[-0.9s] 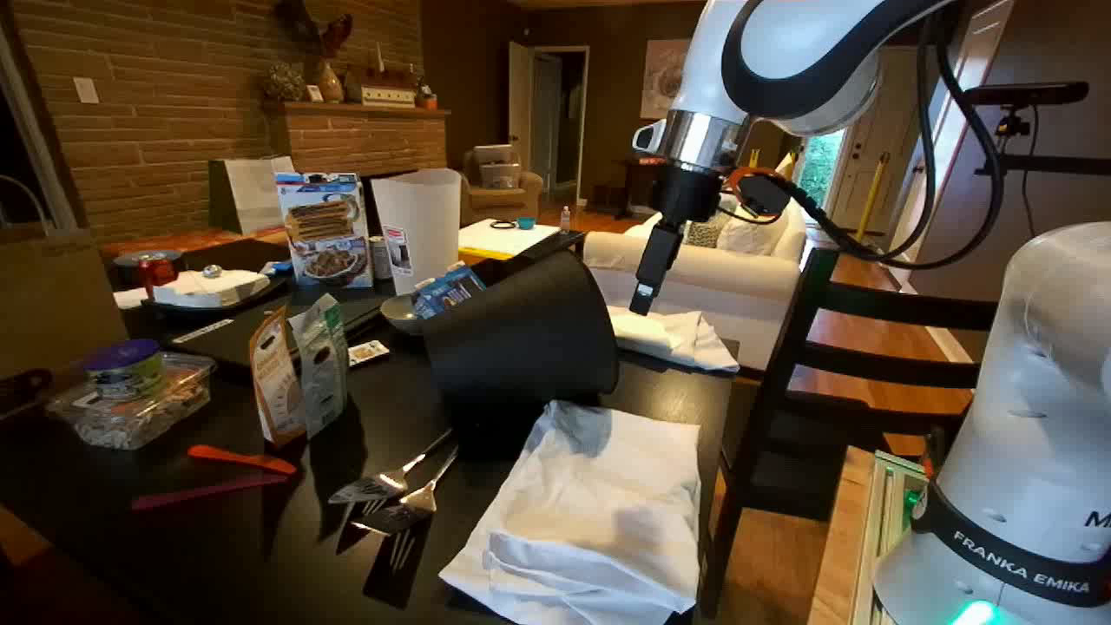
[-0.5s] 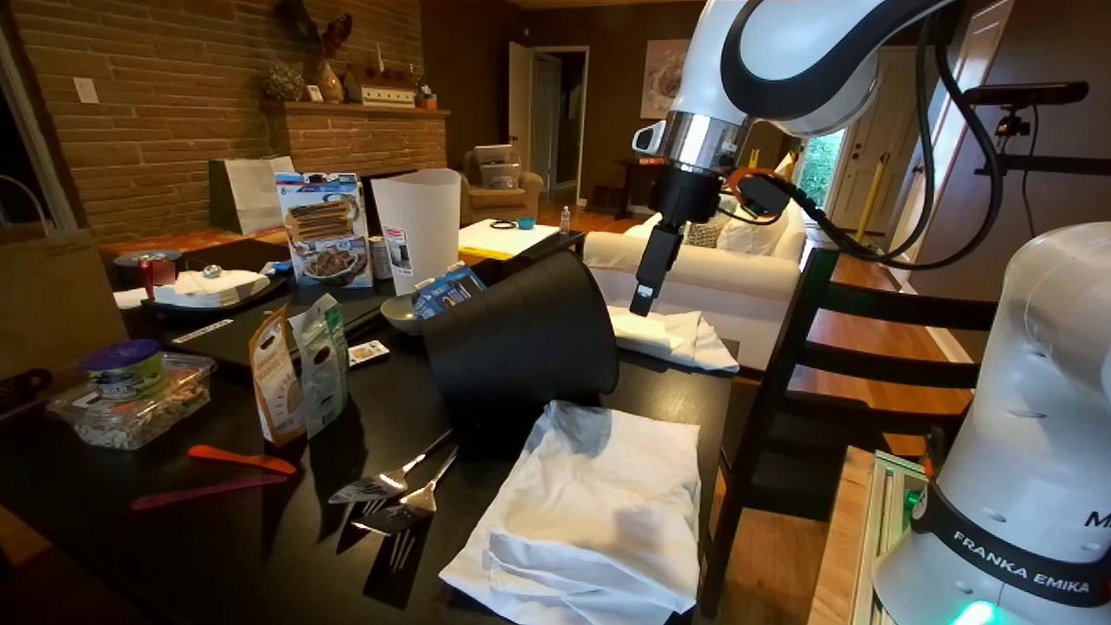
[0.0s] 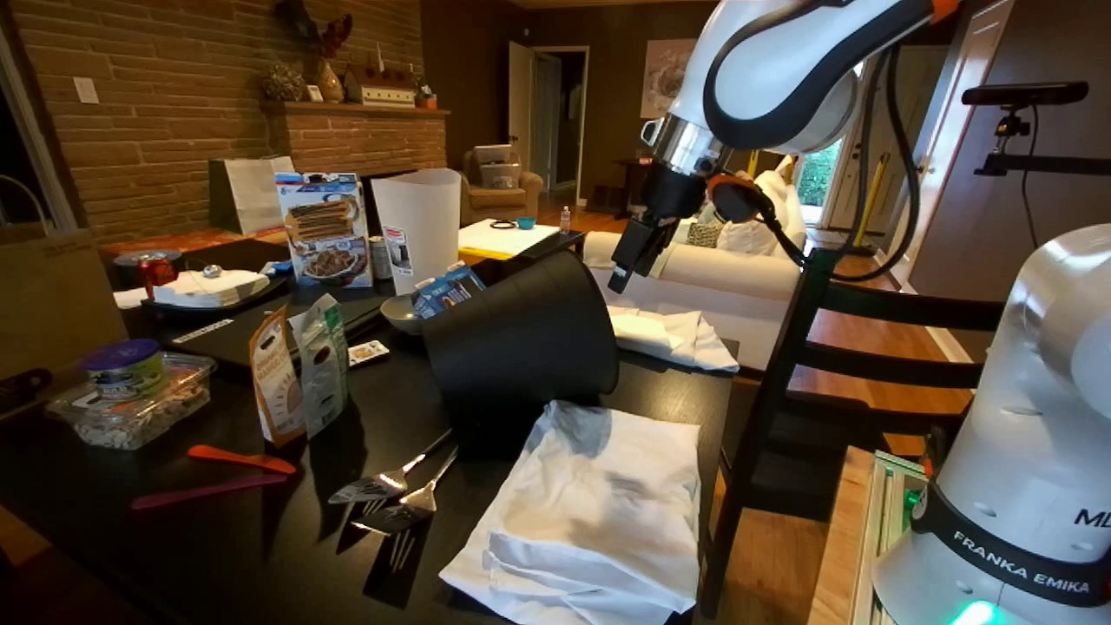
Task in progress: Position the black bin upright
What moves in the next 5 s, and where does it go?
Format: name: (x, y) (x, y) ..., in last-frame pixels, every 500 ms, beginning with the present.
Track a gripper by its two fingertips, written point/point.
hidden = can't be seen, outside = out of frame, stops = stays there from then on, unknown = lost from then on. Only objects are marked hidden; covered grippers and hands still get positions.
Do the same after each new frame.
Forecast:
black bin: (523, 340) (523, 340) (510, 339) (510, 339) (510, 339) (512, 332) (519, 318) (533, 306) (546, 294) (554, 290) (555, 295)
gripper: (640, 274)/(617, 290) (640, 277)/(604, 286) (610, 280)/(570, 280) (593, 284)/(552, 278) (565, 285)/(537, 277) (539, 266)/(531, 263) (537, 257)/(531, 255) (548, 244)/(541, 244) (555, 243)/(551, 246) (560, 248)/(557, 252) (562, 252)/(560, 257)

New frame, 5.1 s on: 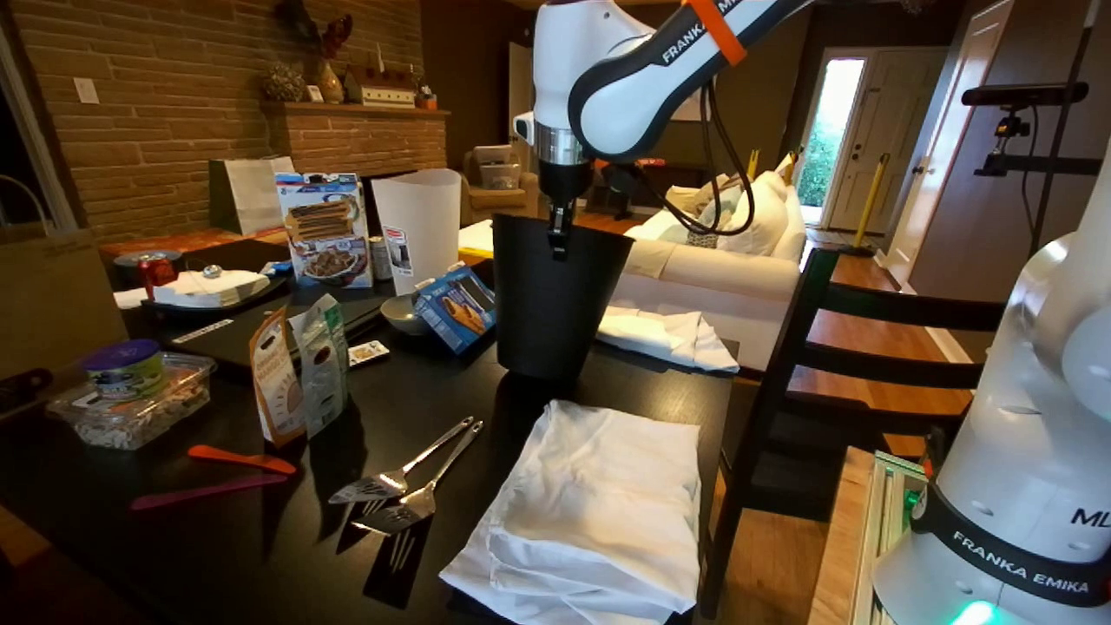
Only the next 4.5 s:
gripper: (561, 252)/(560, 257) (558, 251)/(559, 257) (556, 249)/(558, 255) (556, 256)/(556, 262) (556, 263)/(556, 269) (561, 262)/(560, 276) (562, 244)/(560, 280) (560, 213)/(554, 256) (567, 170)/(553, 208) (575, 103)/(548, 132)

